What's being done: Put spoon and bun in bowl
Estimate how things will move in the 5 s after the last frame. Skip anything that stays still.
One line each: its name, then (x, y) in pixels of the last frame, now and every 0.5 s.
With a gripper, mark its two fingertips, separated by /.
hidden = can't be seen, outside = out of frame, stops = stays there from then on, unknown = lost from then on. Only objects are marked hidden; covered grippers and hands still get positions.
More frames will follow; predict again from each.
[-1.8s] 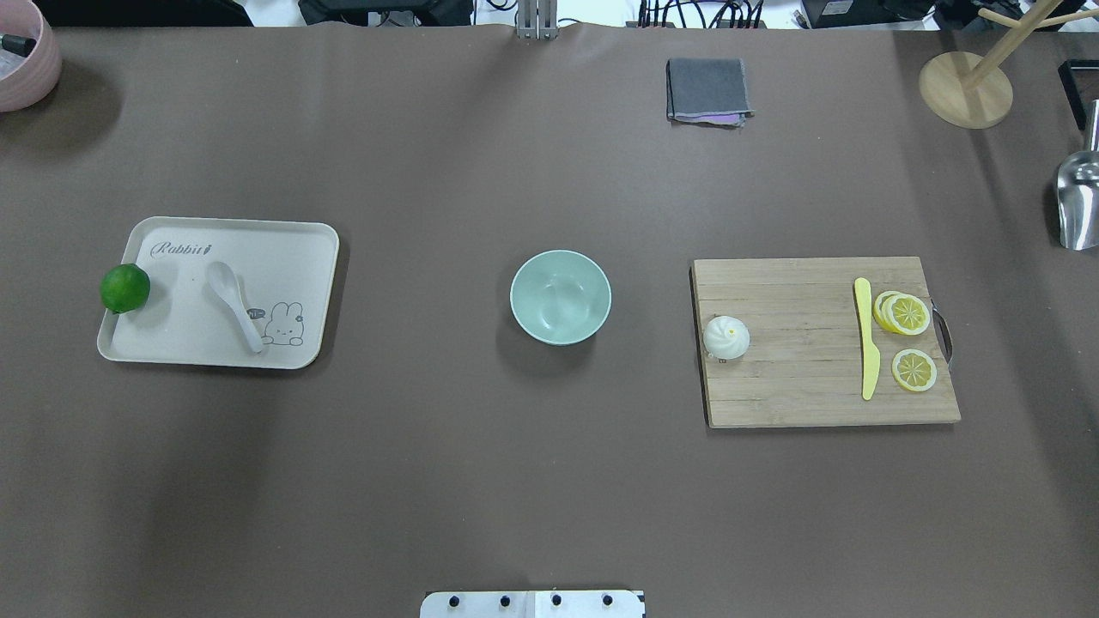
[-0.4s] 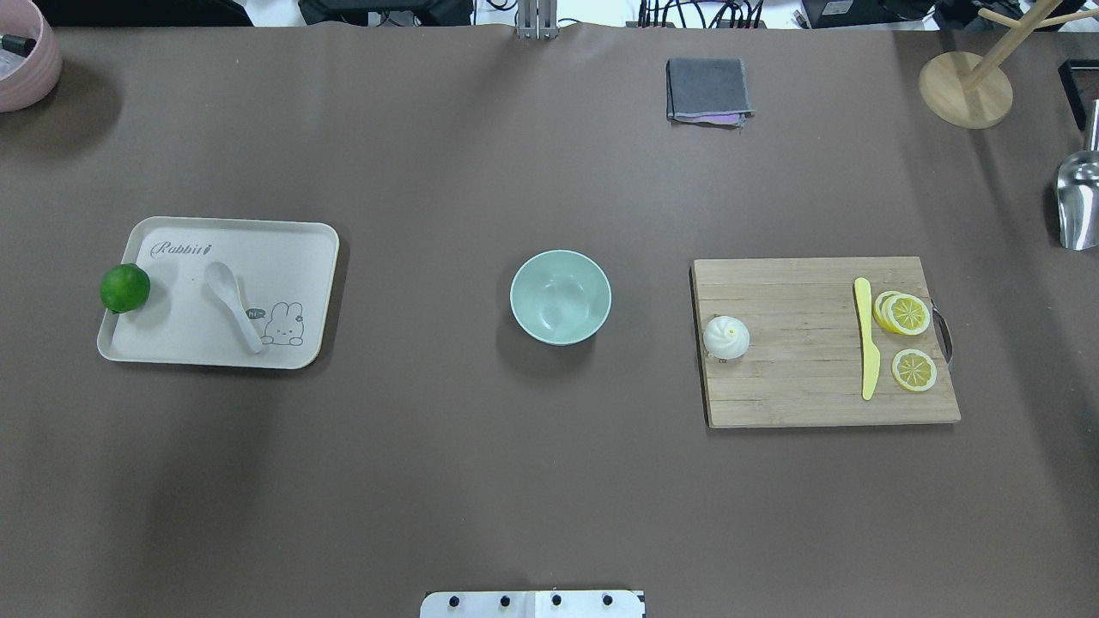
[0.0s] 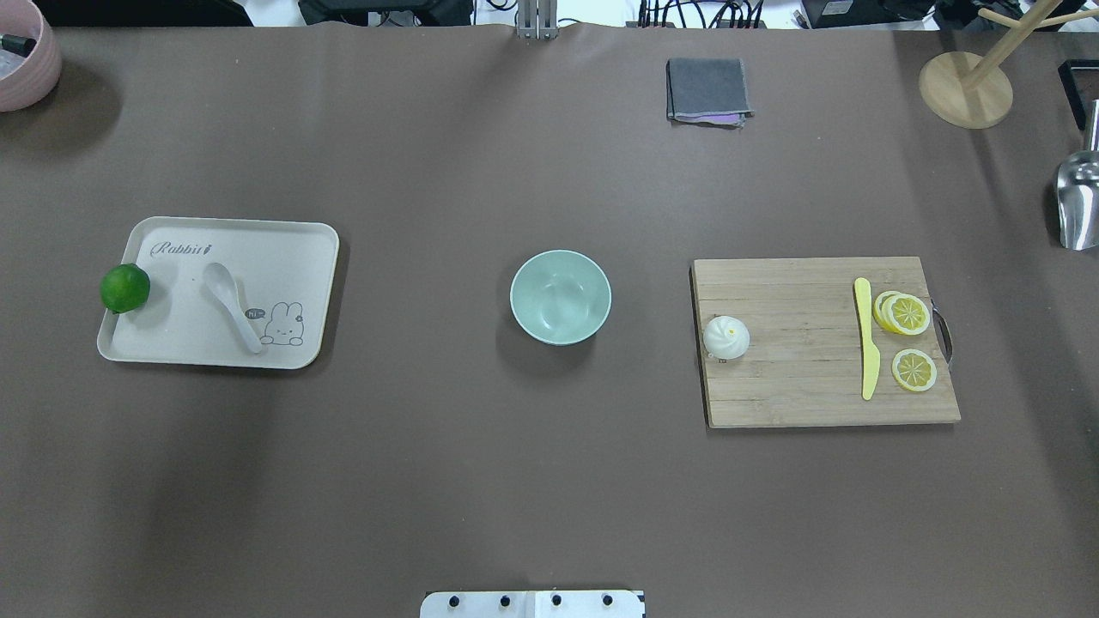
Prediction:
white ceramic spoon: (230, 307) (229, 309) (233, 307) (230, 307) (228, 307) (228, 307) (228, 307) (228, 307) (228, 307) (228, 307) (256, 282)
robot's left gripper: outside outside outside outside outside outside/(2, 156) (92, 195)/(163, 187) (171, 255)/(237, 241) (212, 301)/(275, 288) (211, 314)/(271, 302) (232, 311)/(248, 308)

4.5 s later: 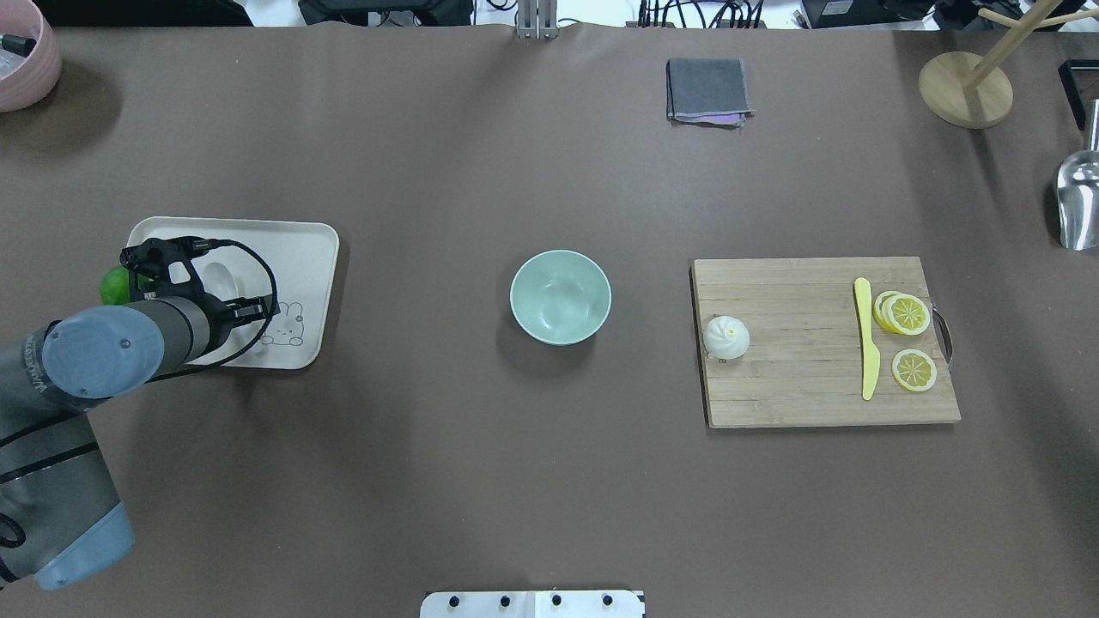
white ceramic spoon: (228, 307) (258, 280) (288, 253) (318, 226) (382, 232) (395, 240) (395, 240) (398, 241) (448, 284) (517, 340) (554, 338)
white steamed bun: (726, 336) (726, 336) (726, 336) (726, 336) (726, 336) (726, 336) (726, 336) (723, 337) (715, 315) (701, 290) (689, 284)
robot's left gripper: (211, 314)/(270, 303) (235, 311)/(247, 308) (245, 290)/(256, 288) (312, 237)/(323, 234) (381, 241)/(392, 237) (395, 250)/(406, 246) (395, 251)/(406, 247) (395, 250)/(406, 246) (434, 273)/(445, 270) (519, 357)/(531, 355) (549, 345)/(561, 344)
robot's right gripper: outside outside outside (1027, 207)/(1093, 212) (831, 260)/(902, 267) (716, 312)/(781, 316) (697, 321)/(759, 324) (713, 332)/(737, 334) (708, 310)/(724, 311) (700, 275)/(708, 276) (689, 272)/(697, 273)

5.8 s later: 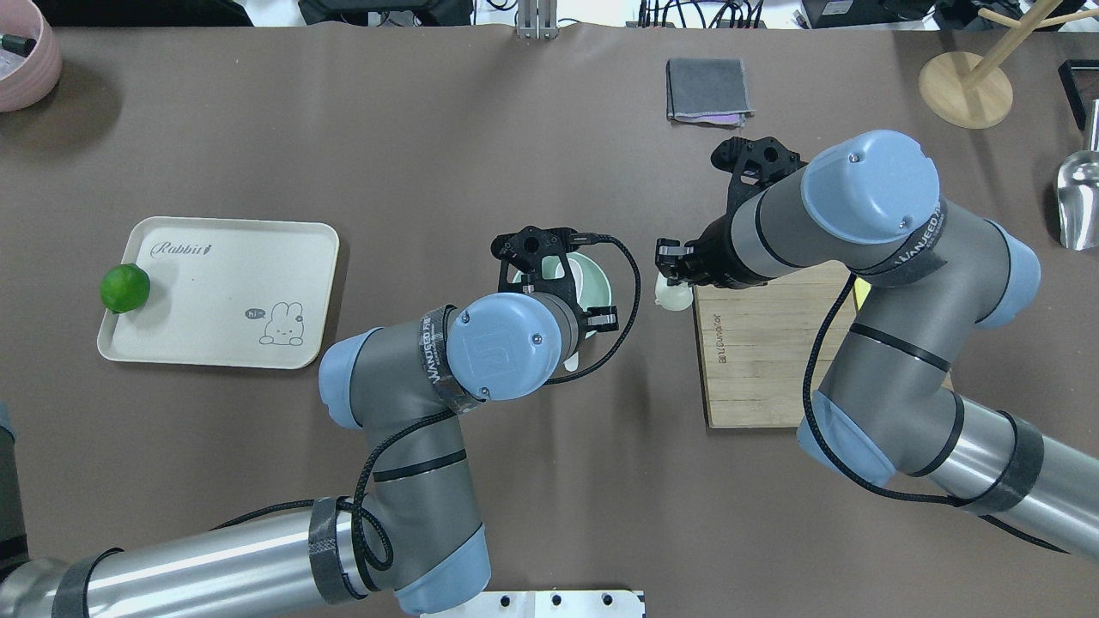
white steamed bun: (673, 290) (653, 286) (605, 290) (571, 294) (550, 294) (543, 295) stops
robot's left gripper: (565, 317)/(578, 316) (522, 261)/(571, 258) (360, 207)/(428, 214) (308, 197)/(375, 207) (300, 199)/(368, 209) (288, 190)/(357, 199) (136, 146)/(210, 166) outside outside outside outside
robot's right gripper: (673, 278)/(681, 279) (655, 273)/(664, 274) (597, 271)/(605, 273) (566, 277)/(576, 278) (528, 266)/(591, 276) (555, 242)/(624, 244) (719, 235)/(787, 221) (896, 194)/(969, 177) outside outside outside

